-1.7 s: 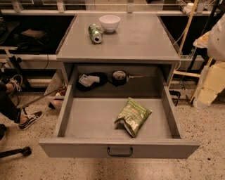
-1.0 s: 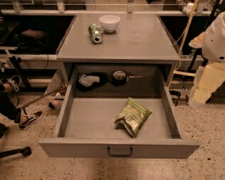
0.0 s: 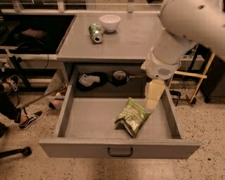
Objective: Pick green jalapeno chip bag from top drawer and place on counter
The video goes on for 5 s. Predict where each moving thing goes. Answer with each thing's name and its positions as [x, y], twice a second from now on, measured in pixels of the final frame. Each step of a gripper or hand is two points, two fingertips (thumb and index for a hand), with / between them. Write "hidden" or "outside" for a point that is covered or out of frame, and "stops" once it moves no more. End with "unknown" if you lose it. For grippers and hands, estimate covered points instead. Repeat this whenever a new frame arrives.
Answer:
green jalapeno chip bag: [133, 116] [133, 116] [133, 116] [133, 116] [133, 116] [133, 116] [132, 117] [130, 117] [129, 118] [128, 117] [130, 116]
robot gripper: [149, 111]/[142, 67] [151, 111]/[144, 68] [150, 114]/[142, 74] [147, 119]/[140, 84] [144, 124]/[137, 93] [143, 128]/[135, 97] [140, 130]/[132, 101] [138, 131]/[129, 104] [136, 128]/[130, 106] [134, 125]/[130, 107] [137, 124]/[134, 107]

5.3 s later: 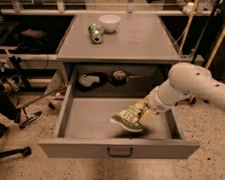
green jalapeno chip bag: [133, 115] [135, 101] [137, 87] [140, 61] [143, 36] [147, 20] [149, 22] [151, 30] [152, 39] stops
robot gripper: [140, 123]/[138, 107] [142, 110]/[140, 94] [143, 97]/[142, 82] [145, 72]/[144, 57] [146, 46]/[145, 33] [147, 30]/[146, 17] [148, 31]/[147, 19] [149, 38]/[148, 27] [151, 46]/[148, 34] stops
human hand: outside outside outside outside outside [6, 87]/[17, 95] [12, 96]/[20, 103] outside outside outside outside

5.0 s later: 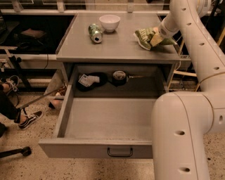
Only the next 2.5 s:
robot gripper: [152, 45]/[149, 33] [150, 47]/[148, 31] [147, 50]/[148, 30] [153, 50]/[153, 29] [168, 48]/[167, 28] [197, 37]/[196, 18]

